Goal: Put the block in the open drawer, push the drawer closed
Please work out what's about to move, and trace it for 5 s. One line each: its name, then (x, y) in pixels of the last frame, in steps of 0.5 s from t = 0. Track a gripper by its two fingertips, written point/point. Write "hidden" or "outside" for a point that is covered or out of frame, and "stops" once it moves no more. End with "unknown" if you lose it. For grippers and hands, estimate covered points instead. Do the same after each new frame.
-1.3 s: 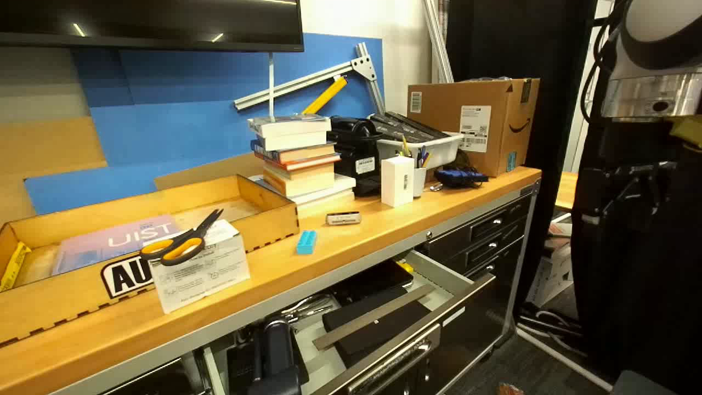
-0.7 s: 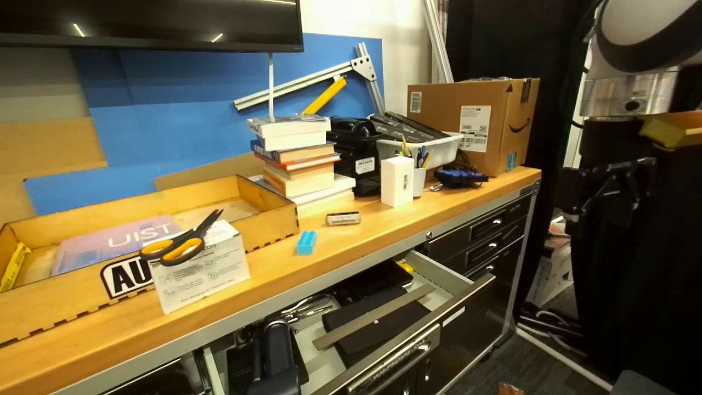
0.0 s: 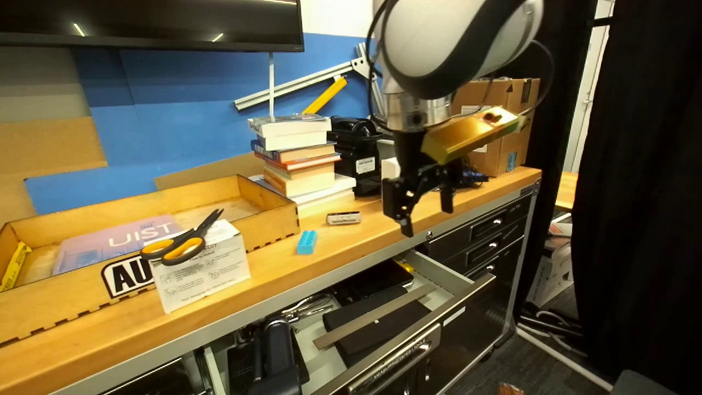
blue toy block: (307, 241) (307, 241) (307, 241) (312, 242) (346, 254) (391, 288) (405, 315) (421, 328) (438, 342) (449, 351) (442, 346)
black metal drawer: (349, 331) (349, 331) (349, 331) (349, 331) (349, 331) (349, 331) (349, 331) (359, 335) (369, 338) stops
gripper: (448, 211)/(412, 233) (356, 234)/(314, 250) (327, 236)/(286, 244) (324, 237)/(304, 240) (351, 243)/(336, 248) (400, 288)/(383, 296) (421, 288)/(382, 307) (454, 314)/(418, 340) (474, 303)/(442, 332) (520, 316)/(495, 351) (533, 340)/(504, 379)

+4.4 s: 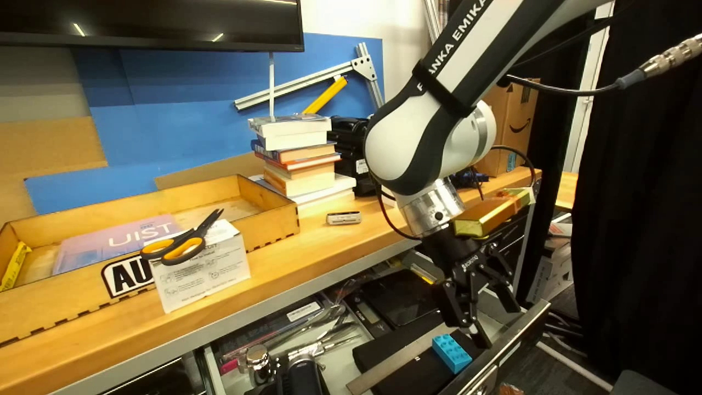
blue toy block: (451, 352) (444, 347) (437, 342) (420, 328) (393, 303) hidden (361, 279) (361, 279) hidden hidden hidden
black metal drawer: (376, 341) (371, 340) (366, 338) (354, 335) (330, 328) (317, 323) (316, 321) (316, 321) (312, 318) (307, 314) (307, 314)
gripper: (513, 311)/(487, 345) (529, 335)/(501, 374) (545, 347)/(510, 386) (505, 324)/(465, 354) (443, 300)/(404, 323) (412, 272)/(373, 289) (431, 270)/(392, 293) (410, 295)/(375, 324) (381, 286)/(347, 311) (373, 282)/(338, 303) (390, 241)/(356, 266)

